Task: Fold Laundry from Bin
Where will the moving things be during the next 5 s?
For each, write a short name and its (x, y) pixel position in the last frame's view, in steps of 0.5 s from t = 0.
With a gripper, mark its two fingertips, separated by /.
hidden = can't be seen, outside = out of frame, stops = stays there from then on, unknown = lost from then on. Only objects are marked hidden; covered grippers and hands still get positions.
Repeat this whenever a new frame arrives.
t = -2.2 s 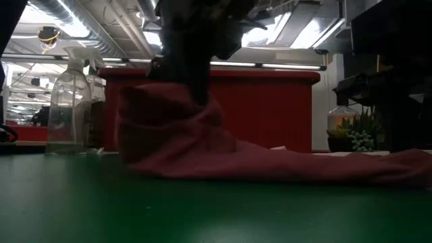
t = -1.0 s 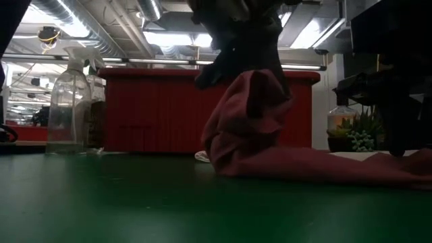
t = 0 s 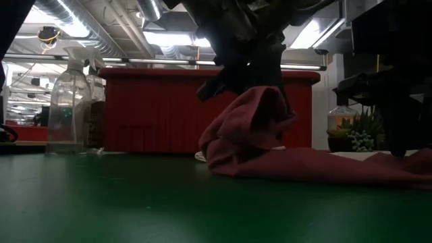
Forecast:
pink garment: (292, 153) (295, 154) (297, 157) (298, 159) (300, 163) (300, 163) (300, 163) (308, 163) (316, 163) (312, 149) (306, 131)
left gripper: (286, 117)/(291, 114) (284, 97)/(311, 97) (267, 103)/(292, 101) (247, 116)/(264, 110) (244, 140)/(260, 136) (244, 138)/(258, 135) (236, 108)/(250, 103) (236, 108)/(251, 103) (236, 109)/(251, 103) (230, 109)/(245, 102) (221, 109)/(237, 101)
right gripper: (396, 157)/(402, 157) (397, 157)/(403, 157) (357, 141)/(368, 142) (307, 121)/(323, 122) (296, 131)/(314, 134) (311, 134)/(331, 134) (394, 143)/(405, 142) (406, 147)/(415, 146) (418, 150)/(426, 150) (377, 117)/(384, 118) (323, 73)/(328, 76)

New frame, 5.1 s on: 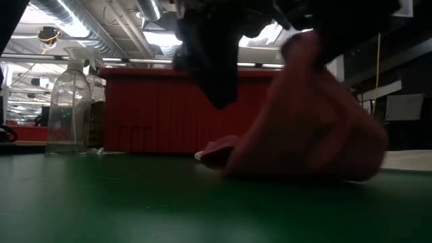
pink garment: (305, 127) (261, 119) (232, 131) (230, 134) (228, 137) (225, 140) (229, 141) (230, 142) (227, 142) stops
left gripper: (219, 109)/(235, 101) (189, 81)/(198, 79) (169, 77)/(178, 74) (168, 77)/(177, 74) (167, 77)/(176, 75) (166, 78)/(175, 75) (131, 73)/(139, 70) (142, 68)/(149, 66) (163, 69)/(172, 66) (182, 76)/(191, 74) (184, 90)/(191, 88)
right gripper: (313, 65)/(317, 68) (256, 62)/(261, 66) (232, 97)/(238, 100) (235, 104)/(241, 107) (239, 111)/(244, 114) (242, 118)/(248, 122) (244, 119)/(251, 123) (243, 118)/(250, 123) (241, 110)/(249, 121) (260, 108)/(272, 116) (299, 113)/(315, 110)

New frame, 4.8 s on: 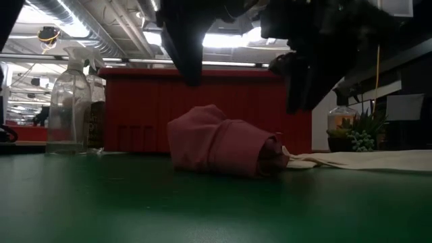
left gripper: (191, 86)/(198, 84) (173, 96)/(179, 95) (165, 91)/(188, 89) (157, 87)/(197, 83) (151, 90)/(201, 84) (189, 101)/(210, 91) (207, 110)/(215, 101) (211, 118)/(218, 114) (215, 114)/(221, 111) (217, 111)/(223, 108) (214, 115)/(220, 111)
right gripper: (290, 113)/(307, 111) (313, 113)/(327, 107) (311, 100)/(333, 103) (309, 86)/(339, 98) (288, 100)/(300, 100) (270, 121)/(280, 123) (262, 131)/(270, 135) (261, 134)/(267, 140) (262, 132)/(267, 136) (263, 118)/(268, 122) (267, 104)/(272, 109)

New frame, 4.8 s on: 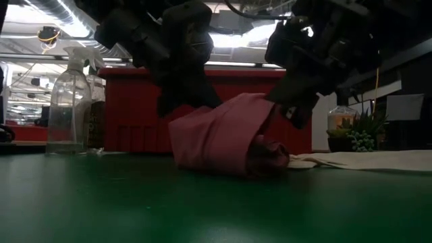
pink garment: (229, 138) (234, 141) (239, 144) (238, 145) (237, 146) (236, 146) (237, 150) (237, 156) (237, 155) (237, 155) (225, 155)
left gripper: (217, 110)/(223, 107) (209, 122)/(215, 118) (201, 133)/(208, 129) (202, 123)/(209, 116) (203, 113)/(210, 102) (202, 110)/(209, 98) (193, 140)/(200, 135) (196, 143)/(204, 137) (218, 112)/(225, 103) (236, 112)/(247, 101) (227, 129)/(238, 120)
right gripper: (264, 99)/(269, 103) (271, 113)/(276, 117) (277, 127)/(283, 132) (273, 107)/(277, 115) (268, 87)/(270, 97) (264, 83)/(266, 93) (268, 130)/(276, 137) (272, 132)/(279, 141) (269, 84)/(273, 91) (273, 31)/(278, 38) (276, 16)/(281, 22)

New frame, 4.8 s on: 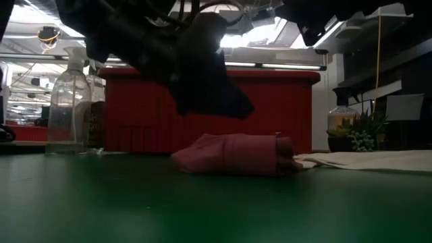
pink garment: (237, 155) (206, 155) (158, 152) (154, 150) stops
left gripper: (243, 119)/(254, 109) (204, 145)/(214, 137) (157, 147)/(168, 142) (156, 140)/(166, 138) (172, 116)/(178, 112) (166, 103)/(178, 100) (161, 90)/(178, 88) (165, 88)/(184, 86) (171, 91)/(181, 90) (181, 80)/(185, 80) (200, 53)/(204, 50)
right gripper: (275, 9)/(279, 16) (278, 25)/(282, 30) (279, 28)/(283, 32) stops

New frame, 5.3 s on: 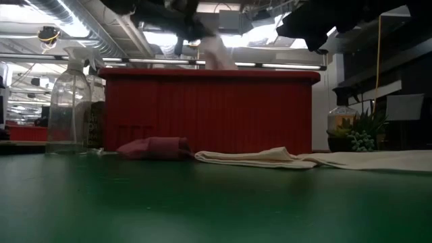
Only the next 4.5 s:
light beige garment: (219, 62) hidden hidden hidden hidden hidden hidden hidden hidden (279, 22)
left gripper: (212, 36)/(215, 33) outside outside outside outside outside outside outside outside (227, 18)/(232, 7)

